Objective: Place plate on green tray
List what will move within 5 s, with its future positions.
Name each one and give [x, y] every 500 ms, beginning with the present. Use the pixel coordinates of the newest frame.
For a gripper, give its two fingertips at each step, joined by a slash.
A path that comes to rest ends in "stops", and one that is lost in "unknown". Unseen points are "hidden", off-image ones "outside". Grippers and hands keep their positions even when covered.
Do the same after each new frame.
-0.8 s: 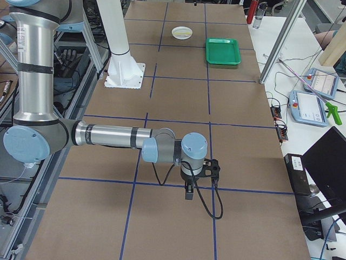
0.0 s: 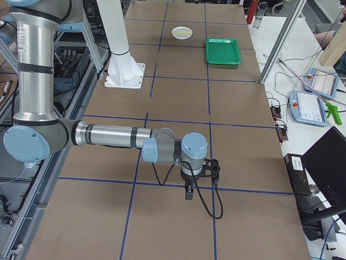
white plate with yellow utensil: [182, 33] [182, 33] [182, 33] [182, 33] [182, 33] [182, 33] [193, 36] [205, 39] [216, 43] [220, 46] [223, 50]
right gripper: outside outside [192, 14]/[192, 13] [187, 22]/[187, 21] [184, 26]/[184, 25] [181, 30]/[181, 29] [190, 33]/[189, 32] [199, 36]/[198, 35] [209, 39]/[207, 38] [212, 42]/[211, 41] [215, 46]/[213, 45]

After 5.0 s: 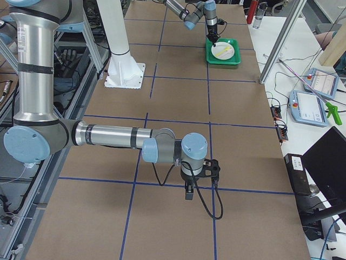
right gripper: [215, 46]/[214, 45] [215, 45]/[213, 44] [212, 41]/[210, 39] [209, 36]/[207, 35] outside outside outside outside outside outside outside

